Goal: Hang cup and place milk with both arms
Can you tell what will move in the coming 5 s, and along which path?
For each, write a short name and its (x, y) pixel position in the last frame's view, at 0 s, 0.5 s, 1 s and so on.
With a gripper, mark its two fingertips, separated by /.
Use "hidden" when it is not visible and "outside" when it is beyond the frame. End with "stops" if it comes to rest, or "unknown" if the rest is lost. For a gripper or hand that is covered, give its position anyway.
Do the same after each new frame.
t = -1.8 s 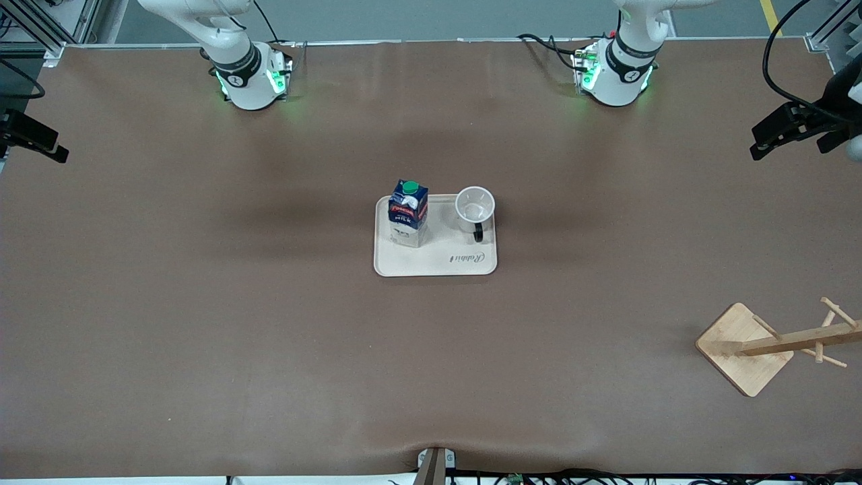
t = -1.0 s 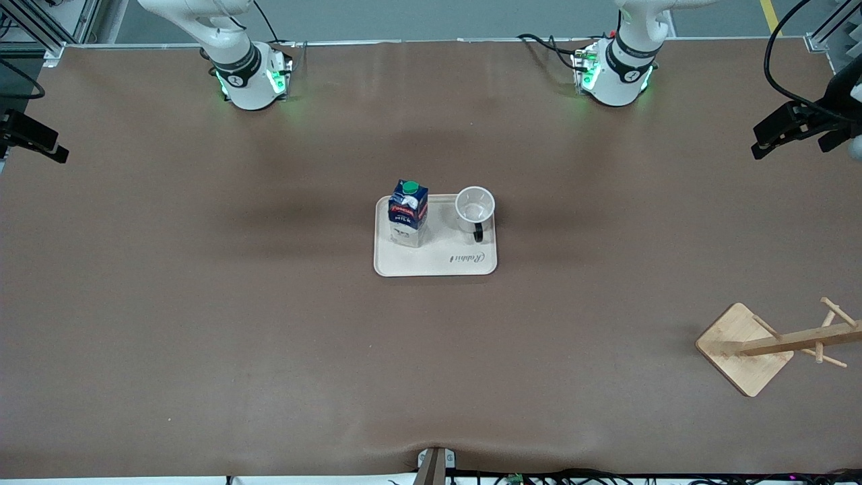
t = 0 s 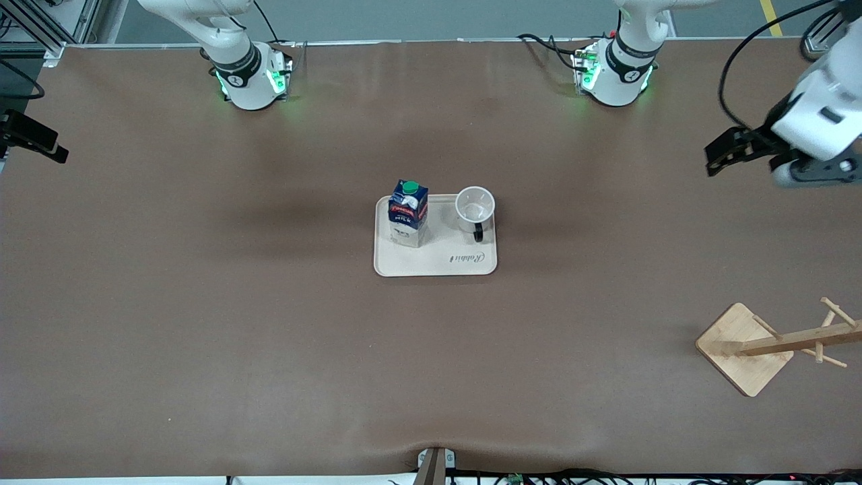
white smiley mug: (474, 212) (474, 212) (474, 212) (474, 212) (474, 212) (474, 212) (471, 217) (481, 234) (550, 250) (631, 250) (710, 242)
robot's left gripper: (710, 172)/(767, 169) (632, 195)/(681, 198) (562, 210)/(605, 208) (508, 210)/(546, 203) (479, 207)/(508, 200) (480, 207)/(493, 204) (484, 212)/(486, 211) (496, 227)/(498, 226) (571, 242)/(574, 242) (652, 248)/(655, 247) (733, 239)/(736, 238)
robot's right gripper: (3, 148)/(61, 153) (3, 148)/(61, 153) (4, 149)/(62, 154) (25, 167)/(80, 171) (25, 176)/(80, 180) (49, 193)/(100, 196) (96, 197)/(140, 199) (126, 190)/(165, 199) (207, 190)/(249, 199) (350, 181)/(390, 196) (375, 190)/(412, 206)

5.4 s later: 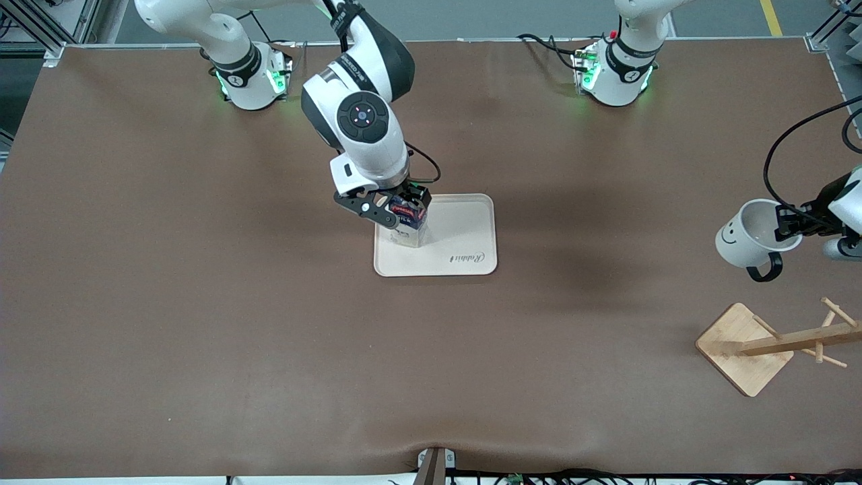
white smiley mug: (757, 237) (775, 245) (793, 254) (803, 263) (805, 273) (823, 275) (815, 299) (808, 312) (806, 318) (810, 309) (810, 310)
blue and white milk carton: (408, 213) (396, 216) (384, 218) (331, 224) (245, 232) (175, 244) (164, 232) stops
robot's left gripper: (778, 236)/(781, 236) (796, 234)/(799, 234) (817, 247)/(820, 247) (825, 268)/(828, 269) (828, 274)/(830, 275) (847, 277)/(850, 277) (837, 286)/(857, 290) (837, 283)/outside (827, 250)/outside (814, 236)/outside (783, 196)/(847, 195)
robot's right gripper: (380, 186)/(416, 203) (388, 187)/(418, 200) (390, 193)/(411, 205) (311, 186)/(331, 198) (219, 207)/(241, 217) (141, 222)/(161, 227) (138, 209)/(157, 214) (135, 206)/(158, 211) (112, 210)/(152, 218) (83, 213)/(126, 220) (31, 218)/(75, 226)

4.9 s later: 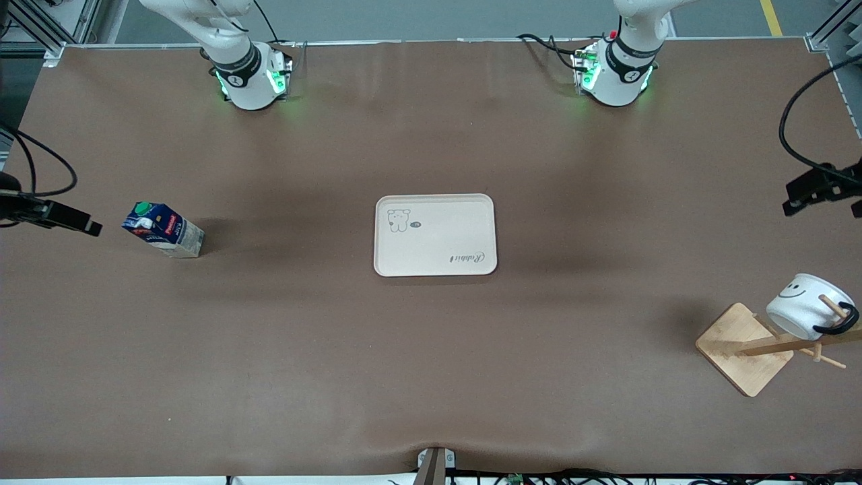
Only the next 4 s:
robot's left gripper: (788, 210)/(851, 211) (773, 166)/(837, 160) (774, 153)/(834, 147) (771, 151)/(831, 145) (767, 151)/(827, 145) (770, 150)/(830, 144) (765, 148)/(824, 143) stops
robot's right gripper: (50, 220)/(94, 228) (17, 196)/(58, 206) (17, 164)/(61, 172) outside/(47, 146) outside/(53, 141) stops

